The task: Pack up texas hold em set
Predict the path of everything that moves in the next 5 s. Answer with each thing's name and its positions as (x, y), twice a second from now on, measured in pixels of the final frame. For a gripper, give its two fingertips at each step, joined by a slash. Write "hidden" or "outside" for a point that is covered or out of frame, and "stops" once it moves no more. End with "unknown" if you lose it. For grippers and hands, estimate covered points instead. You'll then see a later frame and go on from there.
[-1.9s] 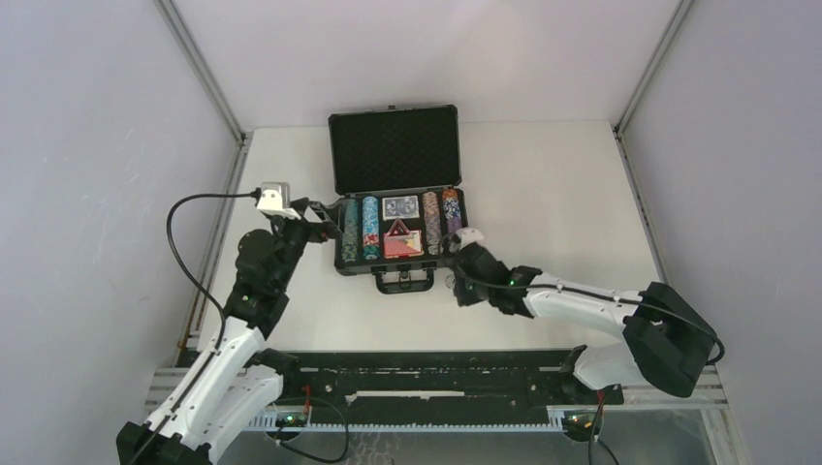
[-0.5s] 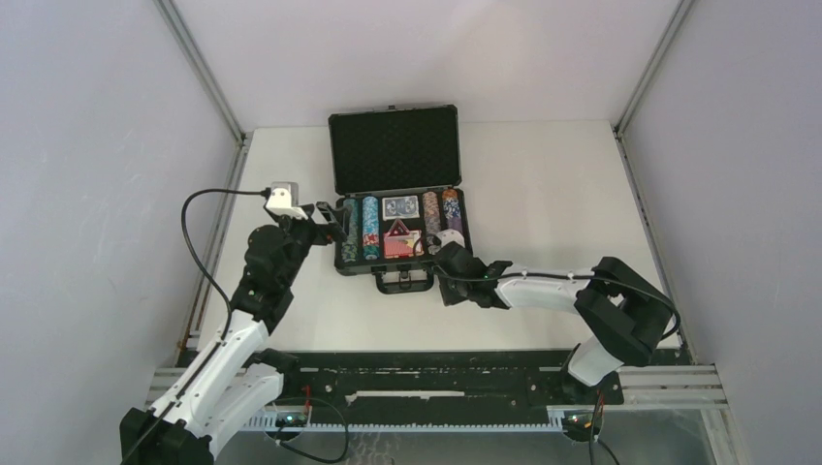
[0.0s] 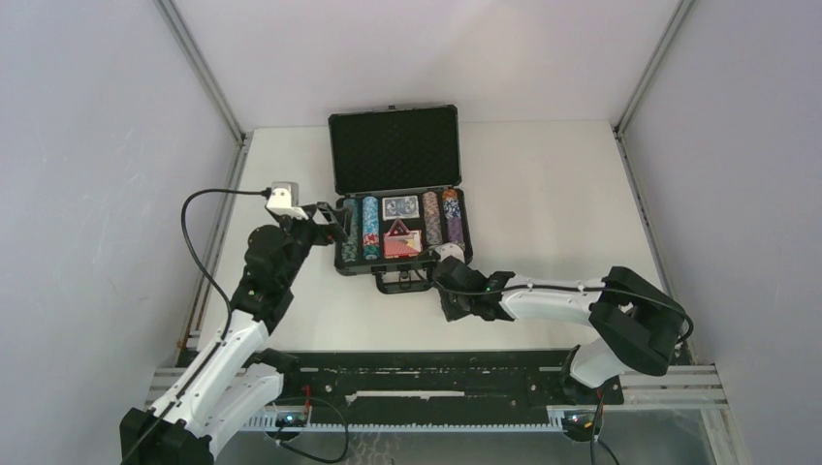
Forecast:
clear round dealer button: hidden hidden (450, 312) (452, 315) (455, 320) (458, 324) (460, 330) (462, 337) (464, 344) stops
robot's left gripper: (317, 205)/(350, 205) (319, 207)/(351, 208) (319, 207)/(352, 208) (320, 208)/(353, 208) (323, 207)/(354, 209) (325, 208)/(357, 210) (328, 209)/(360, 211) (331, 209)/(362, 212) (332, 210)/(364, 213) (336, 212)/(367, 215) (340, 214)/(371, 217)
robot's right gripper: (444, 310)/(444, 310) (441, 334)/(441, 334) (450, 310)/(456, 308) (452, 292)/(452, 292) (443, 307)/(443, 307) (452, 313)/(452, 313) (460, 320)/(460, 320) (463, 330)/(463, 330) (467, 333)/(469, 333) (458, 332)/(479, 323) (456, 346)/(477, 333)

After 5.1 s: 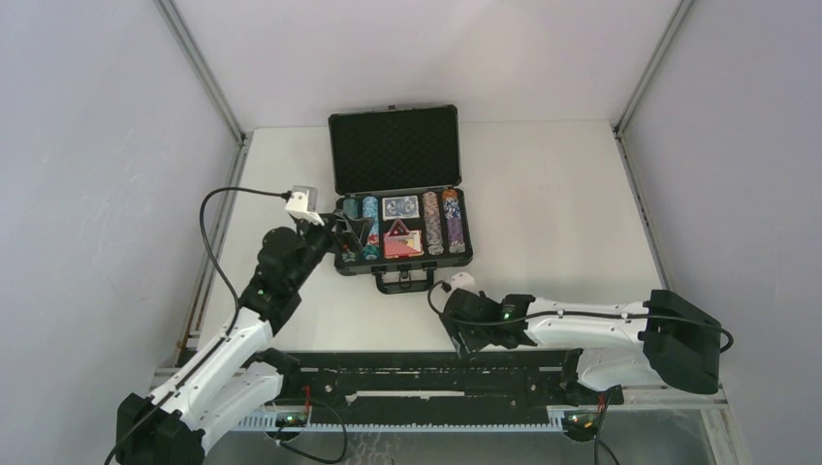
clear round dealer button: (464, 347) hidden hidden hidden hidden (537, 277) hidden (554, 266) (554, 266) (526, 291) (483, 331)
robot's left gripper: (341, 214)/(371, 217) (342, 214)/(372, 218) (342, 214)/(372, 217) (342, 214)/(372, 217) (342, 214)/(372, 217) (344, 221)/(374, 220) (352, 234)/(380, 232) (353, 228)/(380, 225) stops
robot's right gripper: (456, 347)/(478, 334) (453, 355)/(475, 339) (457, 354)/(476, 340) (458, 351)/(473, 340) (459, 350)/(472, 341) (461, 337)/(472, 330) (475, 300)/(493, 295) (541, 254)/(557, 261) (548, 255)/(568, 265) (547, 259)/(558, 264) (502, 275)/(520, 278)

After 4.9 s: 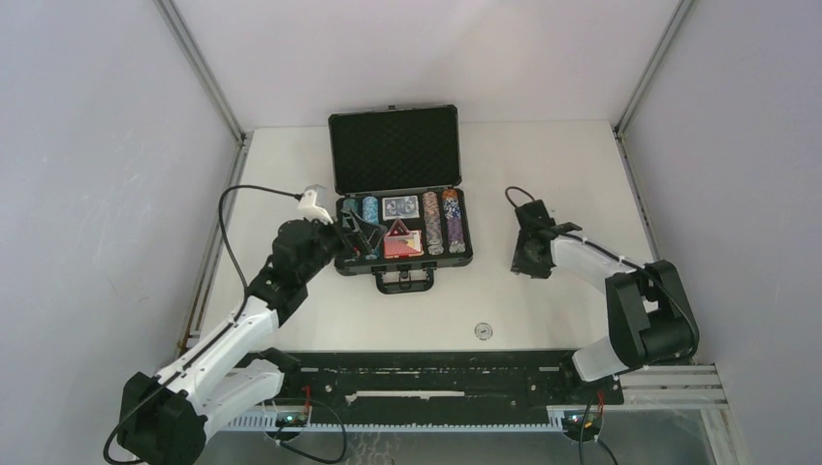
robot's right gripper: (516, 272)/(531, 275) (484, 287)/(490, 287) (486, 308)/(486, 308) (479, 317)/(479, 317) (490, 325)/(490, 325) (488, 331)/(488, 331) (486, 332)/(486, 332) (484, 334)/(484, 334) (480, 335)/(480, 335) (475, 317)/(493, 316) (466, 346)/(490, 331)

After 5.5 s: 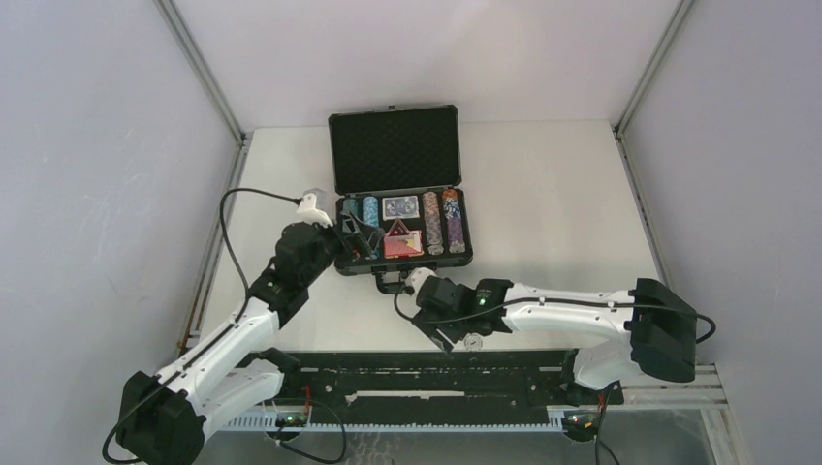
clear round dealer button: (473, 342) (473, 342) (473, 342) (473, 342) (463, 343) (457, 344) (456, 344) hidden hidden hidden hidden
robot's right gripper: (440, 341)/(458, 317) (459, 314)/(471, 307) (490, 325)/(490, 325) (485, 339)/(485, 339) (472, 341)/(472, 341) (464, 341)/(464, 341) (453, 327)/(477, 321) (444, 354)/(467, 337) stops

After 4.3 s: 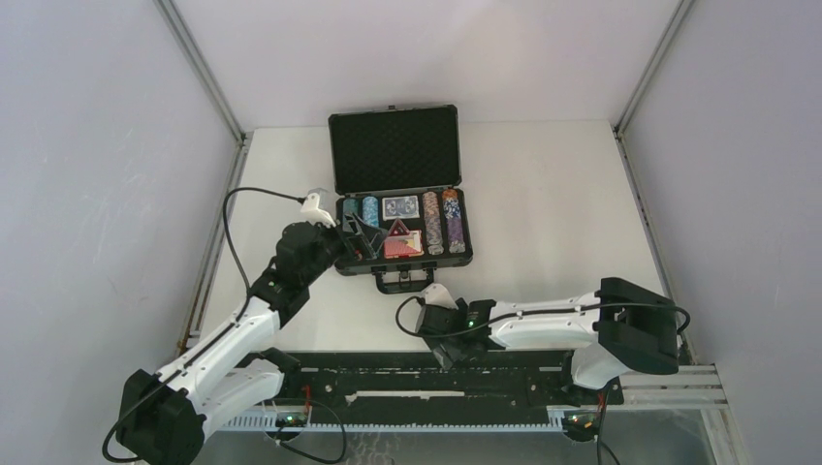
robot's left gripper: (359, 234)/(386, 231) (359, 234)/(386, 231) (359, 234)/(386, 231) (360, 235)/(386, 231) (360, 235)/(386, 231) (360, 238)/(387, 234) (359, 242)/(387, 238) (395, 256)/(415, 257) (426, 274)/(443, 276) (439, 278)/(453, 279) (443, 286)/(454, 287)
robot's right gripper: (445, 356)/(469, 337) (446, 354)/(468, 337) (448, 351)/(467, 336) (448, 350)/(464, 338) (449, 350)/(462, 339) (450, 348)/(463, 338) (456, 327)/(469, 319) (457, 313)/(470, 304) (452, 304)/(465, 295) (448, 299)/(461, 289) (447, 298)/(460, 288)

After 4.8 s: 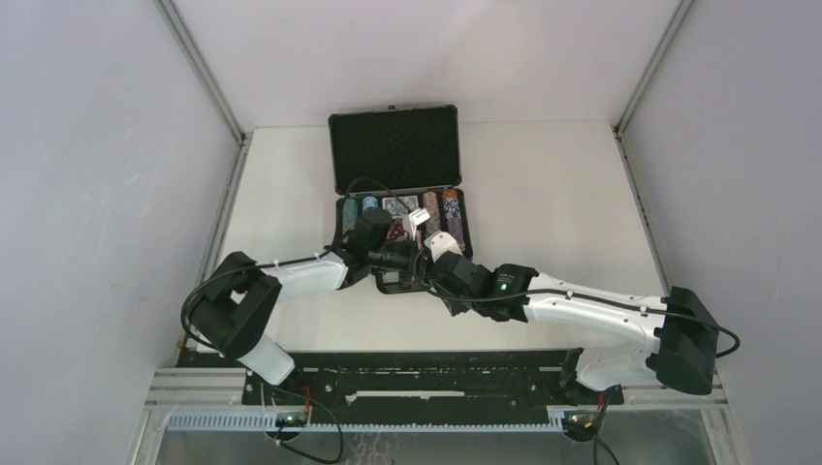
robot's left gripper: (442, 284)/(454, 284) (448, 287)/(456, 287) (454, 290)/(458, 291) (455, 295)/(457, 296) (457, 295)/(457, 295) (458, 248)/(458, 248) (445, 246)/(445, 246) (452, 247)/(452, 247) (458, 246)/(458, 246) (463, 244)/(463, 245) (437, 197)/(448, 208)
robot's right gripper: (447, 298)/(460, 288) (447, 298)/(460, 287) (449, 299)/(462, 288) (448, 299)/(461, 289) (447, 299)/(465, 285) (475, 259)/(504, 248) (495, 240)/(523, 234) (498, 242)/(525, 237) (497, 244)/(523, 238) (499, 243)/(525, 238) (482, 232)/(507, 228)

